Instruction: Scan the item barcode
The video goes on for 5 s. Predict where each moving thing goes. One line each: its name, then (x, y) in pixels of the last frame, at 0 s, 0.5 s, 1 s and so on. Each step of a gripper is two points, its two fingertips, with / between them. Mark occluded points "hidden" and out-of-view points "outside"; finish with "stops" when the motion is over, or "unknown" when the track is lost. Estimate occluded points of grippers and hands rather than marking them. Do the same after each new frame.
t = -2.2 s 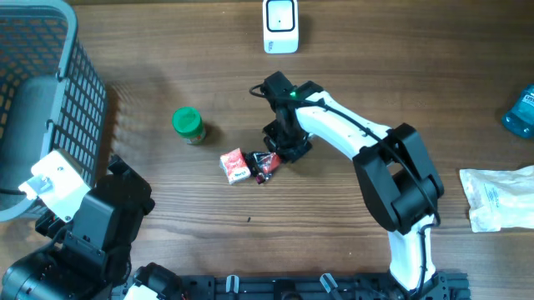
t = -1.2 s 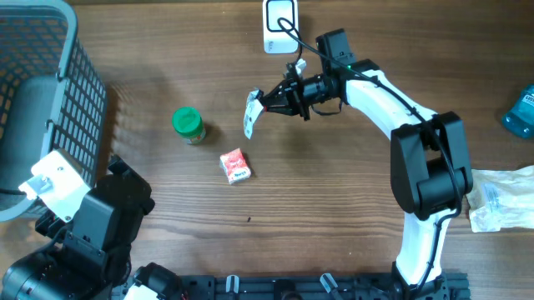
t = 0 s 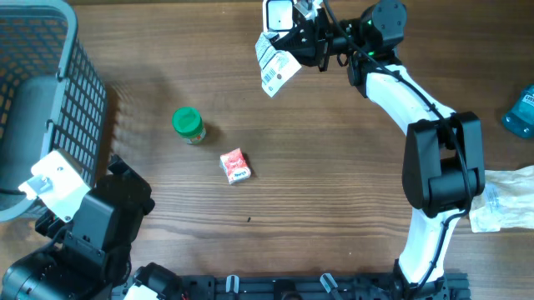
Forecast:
red and black snack packet: (276, 64) (303, 49) (309, 23) (302, 14) (297, 12) (294, 7) hidden hidden hidden (447, 120) (488, 156)
robot's right gripper: (272, 52)/(272, 53) (315, 33)/(315, 35) (308, 14)/(308, 16) (322, 19)/(322, 20) outside outside (264, 1)/(265, 1) (267, 5)/(268, 5) (362, 1)/(362, 1) (476, 123)/(477, 123) (488, 140)/(513, 169)

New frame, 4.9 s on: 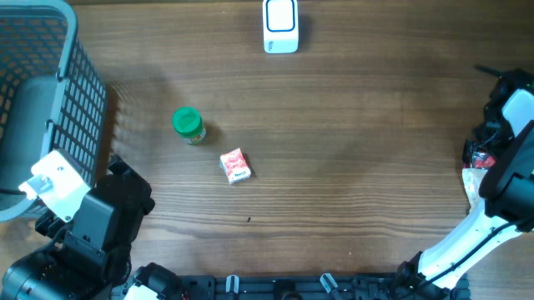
robot's right gripper: (494, 145)/(518, 174) (434, 72)/(465, 103) (294, 86)/(331, 94) (252, 136)/(286, 157) (231, 152)/(251, 186) (228, 146)/(244, 180) (224, 151)/(246, 182) (230, 152)/(256, 178) (229, 161)/(244, 185) (240, 174)/(277, 170) (257, 175)/(291, 158)

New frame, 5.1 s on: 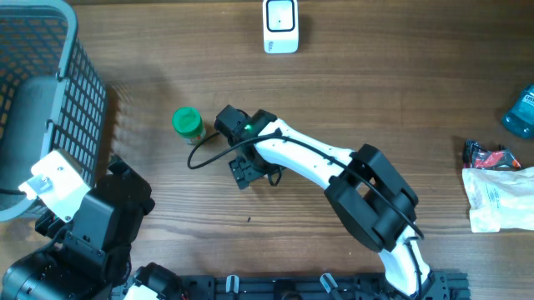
robot's right gripper: (248, 179)/(282, 164) (262, 184)/(282, 152) (271, 147)/(301, 117) (351, 88)/(387, 117) (320, 126)/(335, 168) (283, 137)/(314, 123) (273, 95)/(291, 58) (281, 167)/(281, 126) (269, 172)/(262, 134) (268, 172)/(267, 136) (273, 177)/(273, 141)

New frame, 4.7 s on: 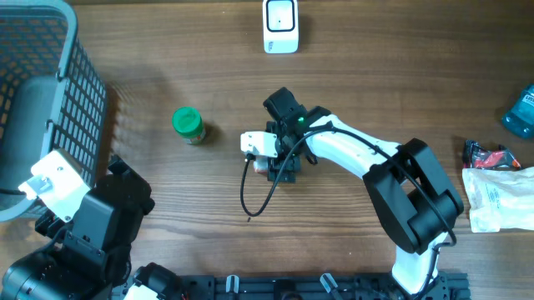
red and white tissue pack: (265, 158) (265, 156) (261, 155) (258, 150) (255, 147) hidden hidden hidden hidden hidden hidden
robot's right gripper: (271, 178)/(270, 142) (273, 167)/(273, 146) (272, 173)/(272, 139) (252, 160)/(267, 127) (251, 153)/(280, 131) (246, 155)/(277, 135) (245, 151)/(278, 135) (244, 150)/(277, 136) (249, 147)/(273, 137) (250, 140)/(272, 129) (238, 90)/(263, 78)

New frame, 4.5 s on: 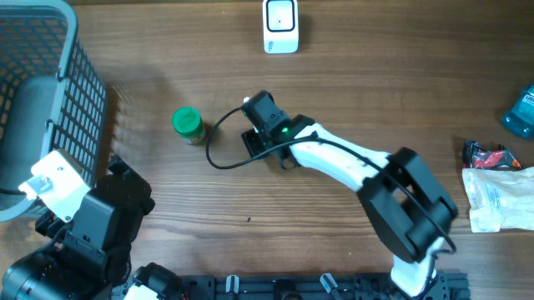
red and white tissue pack: hidden hidden (236, 142) (264, 174) (285, 192) (264, 144) (244, 48) (260, 11) hidden (269, 7) (266, 4)
robot's right gripper: (250, 140)/(272, 129) (238, 90)/(263, 78) (222, 122)/(239, 99) (265, 199)/(253, 158) (288, 213)/(270, 175) (258, 161)/(253, 125) (233, 47)/(248, 42) outside/(261, 6) outside outside/(263, 16) outside/(266, 7)

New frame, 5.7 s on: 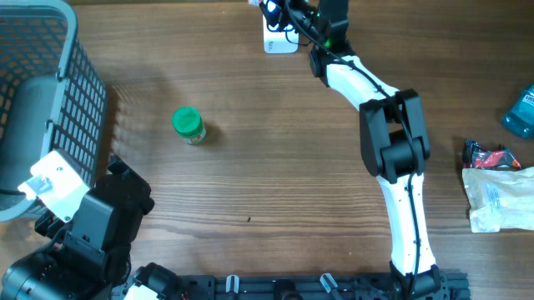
red and white tissue pack: (259, 2) (307, 2) hidden hidden hidden hidden (484, 137) stops
robot's left gripper: (68, 198)/(117, 161) (69, 198)/(118, 161) (69, 198)/(118, 161) (69, 198)/(118, 161) (70, 195)/(119, 158) (112, 144)/(162, 117) (131, 94)/(176, 80) (102, 99)/(157, 87) (151, 95)/(194, 94) (169, 118)/(207, 118) (175, 125)/(210, 125)
robot's right gripper: outside outside/(342, 7) (503, 98)/(521, 116) (503, 103)/outside (388, 77)/(421, 102) (385, 117)/(420, 141) (384, 122)/(418, 145) (308, 103)/(343, 122) (329, 117)/(367, 137) stops

